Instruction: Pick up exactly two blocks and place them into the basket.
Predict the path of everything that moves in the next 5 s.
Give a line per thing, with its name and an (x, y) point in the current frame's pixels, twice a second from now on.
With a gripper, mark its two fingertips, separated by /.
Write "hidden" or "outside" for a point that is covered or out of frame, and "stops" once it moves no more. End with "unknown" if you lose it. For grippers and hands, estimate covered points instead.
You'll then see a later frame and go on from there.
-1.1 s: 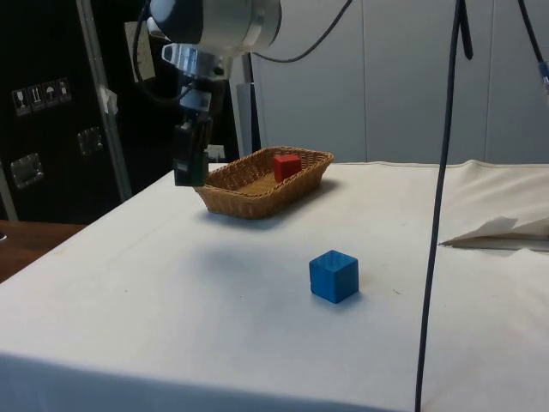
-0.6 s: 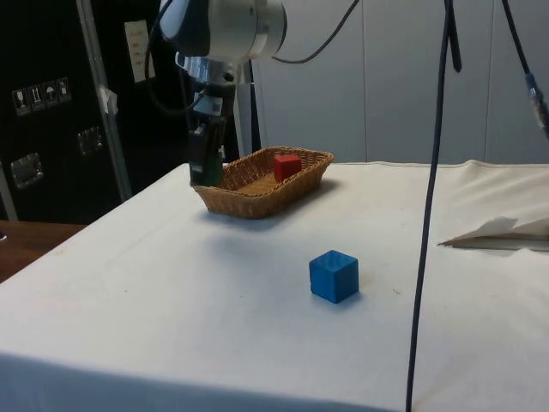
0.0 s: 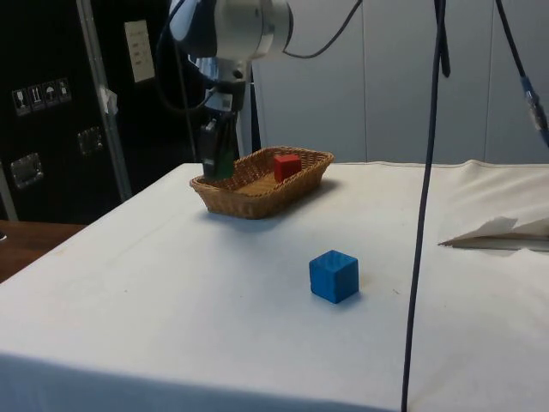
green block: (219, 163) (232, 157) (244, 154) (250, 163) (256, 173) (261, 181) stops
robot gripper: (209, 173)/(227, 164) (221, 167)/(239, 158) (235, 163)/(252, 154) (238, 172)/(258, 161) (241, 180)/(264, 167) (242, 186)/(268, 171) (233, 174)/(259, 160) (221, 160)/(248, 146) (209, 150)/(237, 135) (197, 153)/(226, 137) (183, 158)/(213, 141)

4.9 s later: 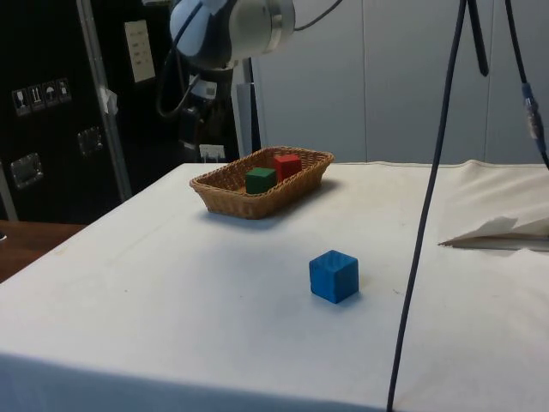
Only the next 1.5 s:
robot gripper: (187, 155)/(216, 139) (167, 167)/(199, 149) (148, 178)/(181, 160) (132, 187)/(167, 168)

